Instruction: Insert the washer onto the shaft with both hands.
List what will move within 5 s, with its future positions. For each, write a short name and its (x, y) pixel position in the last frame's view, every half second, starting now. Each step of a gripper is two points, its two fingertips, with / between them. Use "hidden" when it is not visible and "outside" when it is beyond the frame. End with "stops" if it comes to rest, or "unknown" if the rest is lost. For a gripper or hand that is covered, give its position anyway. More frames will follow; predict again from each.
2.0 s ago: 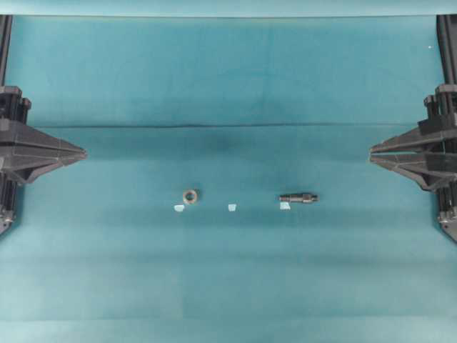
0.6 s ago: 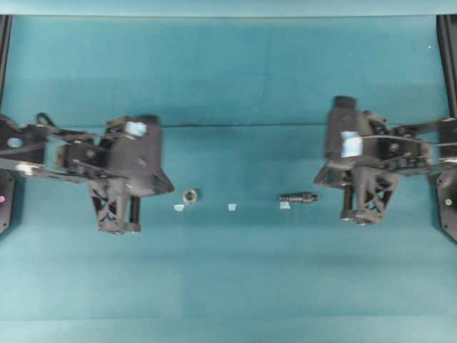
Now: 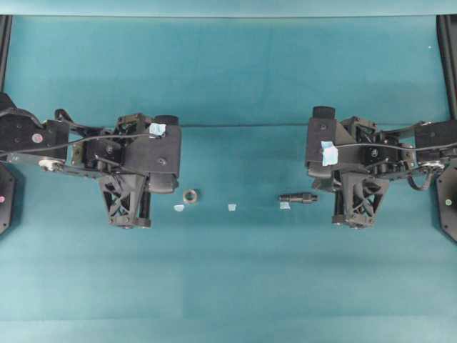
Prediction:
robot's left gripper: (180, 183)/(180, 185) (177, 163)/(176, 208) (184, 168)/(182, 209) (187, 167)/(186, 206) (191, 172)/(190, 209) (194, 174)/(193, 210) (195, 175)/(194, 211) (195, 175)/(194, 211) (195, 175)/(194, 211) (195, 175)/(194, 211) (195, 178)/(194, 215)
robot's right gripper: (315, 185)/(315, 184) (312, 207)/(315, 164) (306, 209)/(309, 164) (305, 213)/(307, 170) (305, 216)/(307, 173) (305, 216)/(306, 173) (305, 216)/(307, 174) stops

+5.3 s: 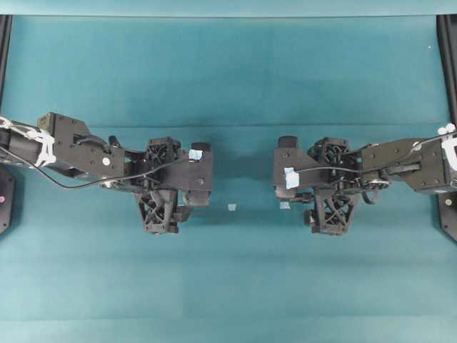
robot's left gripper: (195, 179)/(193, 215) (194, 179)/(192, 216) (193, 181)/(192, 215) (193, 190)/(192, 207) (193, 190)/(192, 207) (193, 190)/(192, 207) (194, 190)/(193, 207) (194, 190)/(193, 206) (196, 186)/(195, 203) (194, 181)/(193, 199) (194, 179)/(195, 197)
robot's right gripper: (304, 218)/(305, 177) (304, 218)/(305, 177) (304, 218)/(305, 177) (304, 209)/(305, 186) (307, 202)/(307, 193) (307, 199)/(307, 194) (307, 198)/(307, 194) (306, 197)/(306, 193) (305, 192)/(305, 188) (305, 189)/(306, 185) (312, 207)/(312, 202)

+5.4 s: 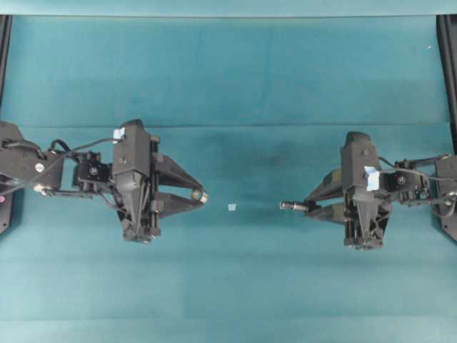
metal washer: (200, 196) (219, 205) (233, 209) (241, 216) (244, 216) (246, 217) (248, 217) (248, 218) (249, 219) (252, 219) (255, 219)
dark metal shaft: (300, 207) (293, 223) (280, 224) (274, 225) (269, 223) (265, 220) (260, 218) stops
robot's left gripper: (199, 184)/(200, 202) (219, 194)/(219, 212) (234, 200)/(235, 218) (243, 206)/(243, 224) (244, 208)/(245, 226) (248, 209)/(248, 227) (250, 209)/(251, 227) (251, 210)/(252, 228) (254, 211)/(254, 229) (259, 211)/(259, 229) (260, 211)/(260, 229)
robot's right gripper: (309, 208)/(309, 204) (300, 226)/(300, 221) (286, 227)/(286, 223) (281, 228)/(281, 223) (272, 227)/(272, 222) (267, 221)/(267, 216) (266, 221)/(266, 216) (267, 221)/(266, 217) (267, 221)/(267, 217) (263, 221)/(263, 216) (263, 221)/(263, 217)

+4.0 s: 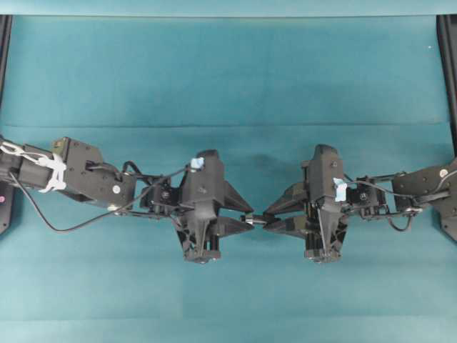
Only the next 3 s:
robot's left gripper: (253, 211)/(254, 229) (259, 211)/(259, 229) (260, 211)/(260, 229) (260, 207)/(260, 225) (260, 188)/(258, 235) (217, 184)/(214, 231) (204, 184)/(200, 231)

